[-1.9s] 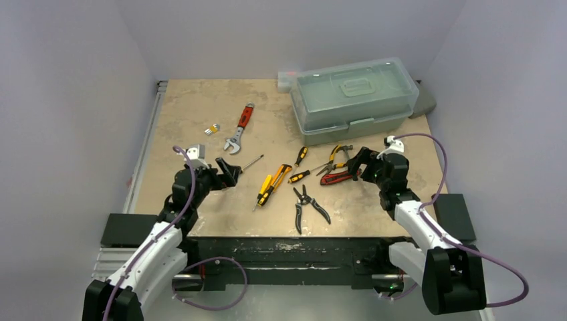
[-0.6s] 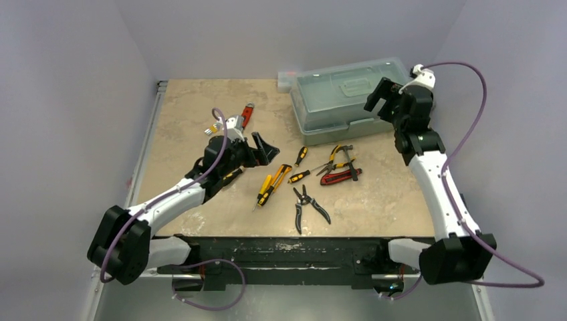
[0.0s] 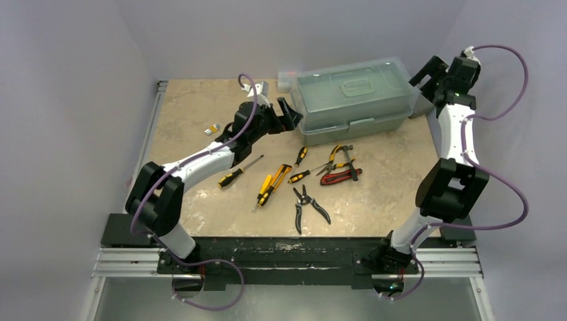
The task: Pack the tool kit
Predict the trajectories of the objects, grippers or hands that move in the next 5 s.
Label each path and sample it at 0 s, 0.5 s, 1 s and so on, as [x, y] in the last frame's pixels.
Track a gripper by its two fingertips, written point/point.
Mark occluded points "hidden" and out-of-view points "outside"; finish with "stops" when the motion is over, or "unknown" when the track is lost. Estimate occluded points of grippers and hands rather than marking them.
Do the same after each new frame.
translucent green toolbox: [353, 100] [353, 100] [340, 113] [338, 114] [338, 114] [345, 119] [357, 123] stops
red utility knife: [341, 176] [341, 176] [341, 180] [341, 180] [341, 180] [339, 188] [335, 193] [335, 193] [335, 193] [326, 181] [315, 171]
yellow-handled pliers: [334, 160] [334, 160] [332, 169] [331, 170] [331, 170] [325, 177] [321, 181] [321, 181] [321, 181] [319, 168] [315, 158]
small hammer: [349, 161] [349, 161] [342, 170] [341, 171] [341, 171] [334, 181] [328, 186] [328, 186] [328, 186] [323, 173] [318, 162]
robot's left gripper: [281, 118]/[301, 115] [292, 105]/[312, 101] [280, 101]/[300, 95] [274, 104]/[294, 98] [269, 128]/[289, 122] [277, 116]/[296, 117] [308, 117]/[324, 121] [301, 123]/[317, 130] [319, 199]/[332, 213] [327, 203]/[339, 218] [289, 161]/[307, 163]
robot's right gripper: [412, 78]/[431, 94] [400, 78]/[412, 93] [383, 112]/[396, 121] [382, 94]/[402, 106] [381, 78]/[399, 90] [385, 96]/[402, 109] [393, 113]/[413, 127] [396, 109]/[420, 121] [388, 116]/[413, 124] [386, 117]/[411, 125] [383, 121]/[405, 131]

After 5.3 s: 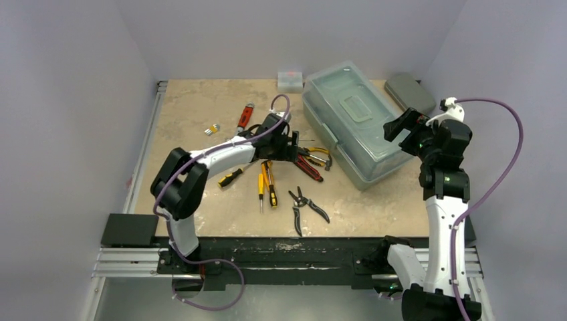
black-handled wire stripper: [307, 210] [306, 210] [291, 196] [260, 166] stops
small hammer: [315, 159] [315, 158] [315, 158] [315, 158] [311, 160] [303, 162] stops
long black-yellow screwdriver: [240, 172] [240, 172] [238, 171] [233, 167] stops
yellow utility knife: [269, 184] [269, 184] [265, 182] [256, 180] stops
robot's left gripper: [279, 156]/[298, 158] [305, 211]/[323, 222] [296, 193]/[315, 197] [260, 165]/[280, 163] [280, 156]/[298, 155] [288, 153]/[306, 150] [308, 140]/[320, 130] [315, 135]/[321, 123] [319, 133]/[321, 122] stops
robot's right gripper: [386, 123]/[409, 134] [391, 123]/[415, 134] [391, 123]/[415, 134] [389, 117]/[411, 129] [382, 115]/[403, 124] [368, 145]/[389, 152] [369, 121]/[389, 130] [360, 116]/[381, 124] [360, 114]/[380, 122] [372, 113]/[380, 117] [378, 114]/[384, 118]

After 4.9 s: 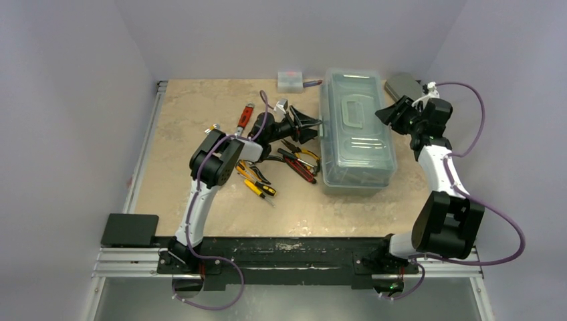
robot's left gripper: [321, 130]/[322, 122] [320, 129]/[323, 123] [321, 127]/[329, 117] [319, 132]/[327, 121] [323, 125]/[326, 114] [328, 119]/[328, 109] [331, 118]/[334, 108] [336, 116]/[341, 105] [332, 117]/[338, 106] [329, 118]/[336, 107] [336, 118]/[342, 108]
robot's right gripper: [376, 114]/[382, 118] [381, 117]/[386, 121] [382, 118]/[387, 122] [384, 117]/[388, 121] [386, 117]/[389, 121] [389, 117]/[393, 122] stops

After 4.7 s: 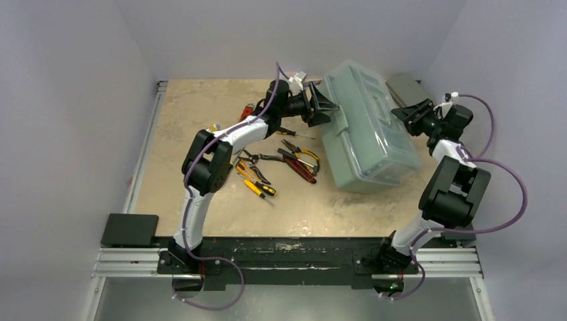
translucent green toolbox: [368, 128] [360, 130] [354, 136] [352, 137] [352, 137] [355, 137] [359, 137] [358, 137] [353, 137] [350, 137] [344, 135]
robot's left gripper: [333, 118]/[340, 108] [327, 113]/[332, 102] [297, 112]/[307, 106] [321, 123]/[332, 117] [331, 120]/[345, 112] [340, 118]/[353, 108] [350, 115]/[359, 101] [355, 112]/[359, 98] [321, 119]/[338, 111] [304, 144]/[323, 138] [313, 143]/[324, 135]
robot's right gripper: [391, 113]/[394, 118] [389, 119]/[391, 125] [381, 135]/[381, 138] [388, 117]/[394, 127] [383, 114]/[391, 126] [368, 116]/[377, 125] [373, 115]/[382, 123] [373, 115]/[381, 122] [368, 117]/[378, 126] [371, 119]/[380, 126] [363, 118]/[373, 123]

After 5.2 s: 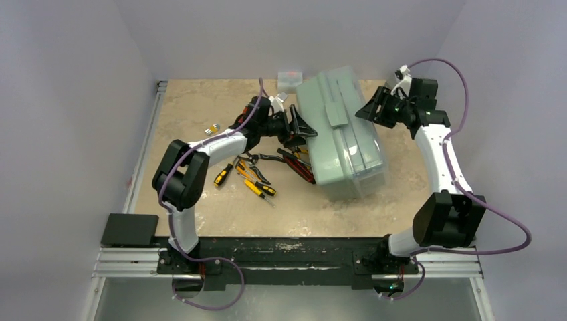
translucent green toolbox: [341, 133] [333, 132] [330, 134] [329, 136] [329, 136] [329, 136] [338, 135] [356, 142] stops
robot's left gripper: [307, 142]/[316, 135] [289, 147]/[297, 139] [286, 145]/[293, 138] [276, 164]/[283, 157] [264, 149]/[276, 138] [288, 139]/[306, 135] [312, 134]/[331, 131] [329, 139]/[348, 138] [330, 145]/[349, 144] [298, 138]/[316, 134] [307, 150]/[321, 142]
robot's right gripper: [356, 114]/[366, 118] [339, 112]/[349, 114] [325, 119]/[335, 119] [317, 114]/[337, 114] [352, 115]/[373, 123] [344, 127]/[357, 133] [358, 127]/[369, 132] [378, 133]/[390, 139] [383, 124]/[393, 130] [367, 115]/[381, 122] [368, 116]/[381, 122]

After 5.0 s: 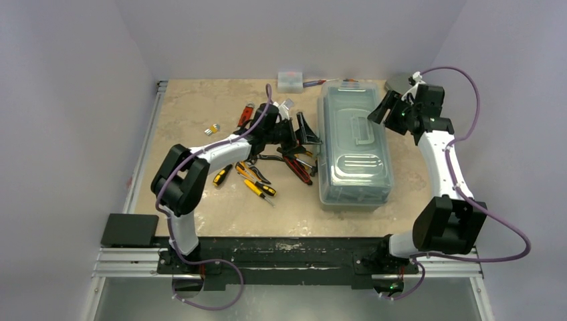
translucent green toolbox: [355, 144] [355, 144] [354, 144] [355, 143] [355, 143] [354, 144] [353, 145] [353, 145] [353, 145] [343, 145] [318, 149]
black-handled wire stripper: [260, 165] [260, 165] [260, 165] [260, 165] [260, 165] [260, 165] [260, 165] [260, 165] [260, 165] [254, 167] [240, 165]
red utility knife: [297, 170] [297, 170] [297, 170] [297, 170] [297, 170] [297, 170] [297, 170] [297, 170] [297, 170] [289, 168] [270, 163]
robot's left gripper: [307, 150]/[321, 142] [308, 148]/[317, 140] [298, 151]/[298, 151] [314, 150]/[314, 150] [318, 145]/[318, 145] [291, 145]/[292, 144] [290, 144]/[306, 138] [306, 130]/[328, 128] [285, 118]/[306, 111] [320, 123]/[342, 120] [319, 131]/[341, 128]
robot's right gripper: [368, 116]/[381, 122] [369, 117]/[381, 123] [369, 118]/[381, 124] [369, 120]/[380, 126] [370, 121]/[381, 126] [369, 120]/[384, 127] [370, 122]/[391, 127] [364, 132]/[385, 137] [383, 117]/[409, 126] [360, 135]/[379, 145] [333, 140]/[349, 148]

